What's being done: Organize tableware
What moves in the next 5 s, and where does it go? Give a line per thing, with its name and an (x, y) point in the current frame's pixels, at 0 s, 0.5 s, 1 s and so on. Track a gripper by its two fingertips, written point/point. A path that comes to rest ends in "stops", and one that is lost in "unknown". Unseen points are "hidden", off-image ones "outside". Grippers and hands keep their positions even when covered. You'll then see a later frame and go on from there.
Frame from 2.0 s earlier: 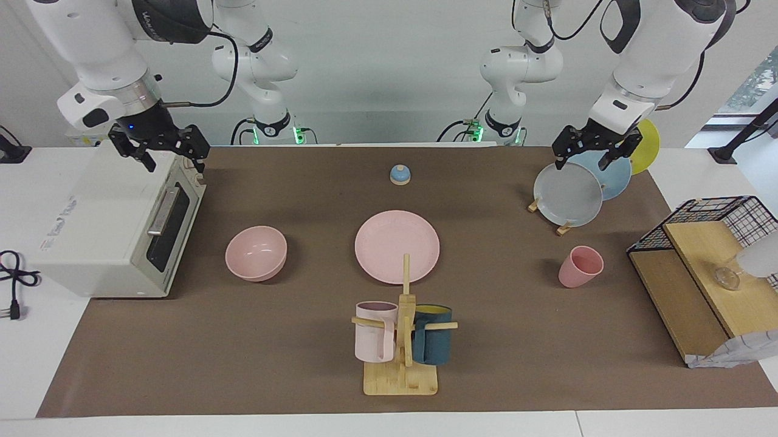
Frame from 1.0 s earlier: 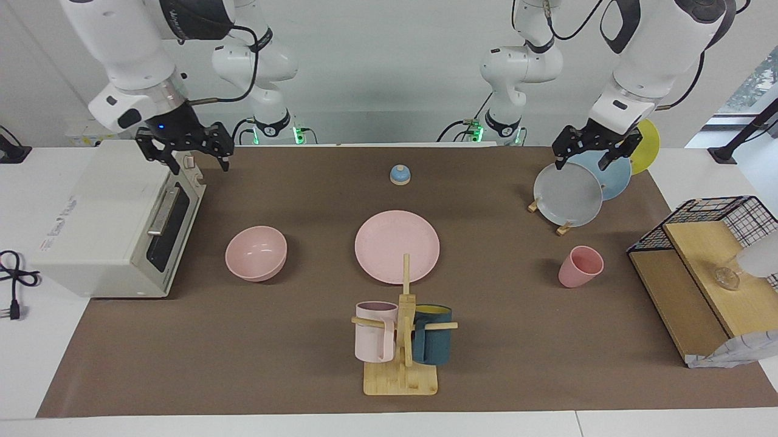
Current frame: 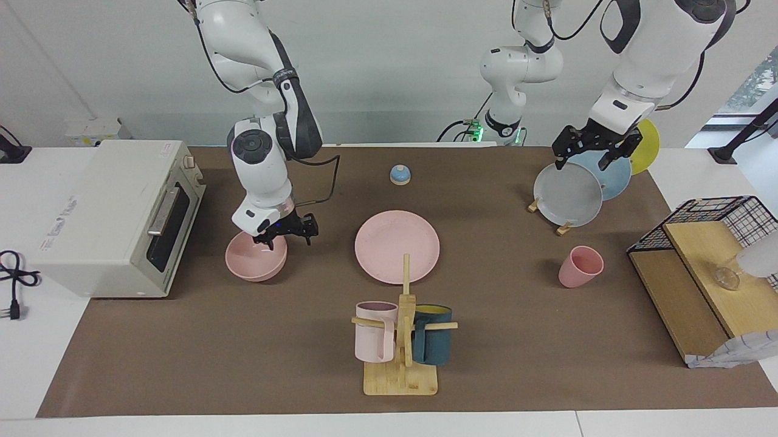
pink bowl: (255, 252) (255, 252) (261, 251) (368, 225) (397, 230) (392, 234) stops
pink handleless cup: (581, 266) (581, 266) (581, 266) (581, 266) (581, 266) (581, 266) (581, 266) (581, 266) (581, 265) (561, 242) (463, 218)
robot's left gripper: (561, 167)/(600, 167) (561, 167)/(600, 167) (561, 167)/(601, 168) (562, 198)/(601, 198) (558, 238)/(594, 236) (556, 256)/(589, 254) (557, 261)/(590, 258) (557, 266)/(581, 264) (567, 267)/(569, 267) (546, 239)/(548, 239) (446, 218)/(448, 218)
robot's right gripper: (273, 248)/(307, 244) (273, 252)/(293, 248) (287, 248)/(289, 247) (406, 216)/(408, 216) (423, 237)/(424, 237) (415, 237)/(417, 237) (418, 237)/(419, 237) (416, 231)/(427, 231) (356, 222)/(373, 222) (216, 193)/(260, 193) (198, 188)/(241, 189)

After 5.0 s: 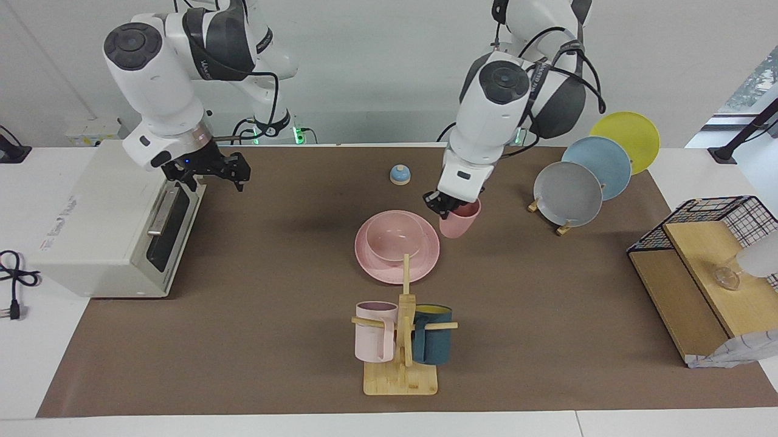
pink handleless cup: (459, 217) (410, 215) (401, 229) (396, 233) stops
robot's left gripper: (444, 218)/(446, 217) (394, 218)/(395, 217) (385, 233)/(387, 232) (382, 239)/(383, 238) (382, 242)/(386, 240) (372, 246)/(400, 233) (412, 227)/(443, 211) (509, 208)/(543, 197) (564, 189)/(601, 185) (566, 182)/(604, 179) (569, 169)/(607, 166)
robot's right gripper: (196, 189)/(239, 189) (173, 188)/(218, 186) (174, 186)/(218, 183) (170, 182)/(214, 179) (168, 182)/(212, 180) (161, 180)/(206, 178) (167, 184)/(211, 181) (166, 186)/(210, 184) (164, 182)/(208, 179) (159, 178)/(203, 175) (156, 178)/(200, 175)

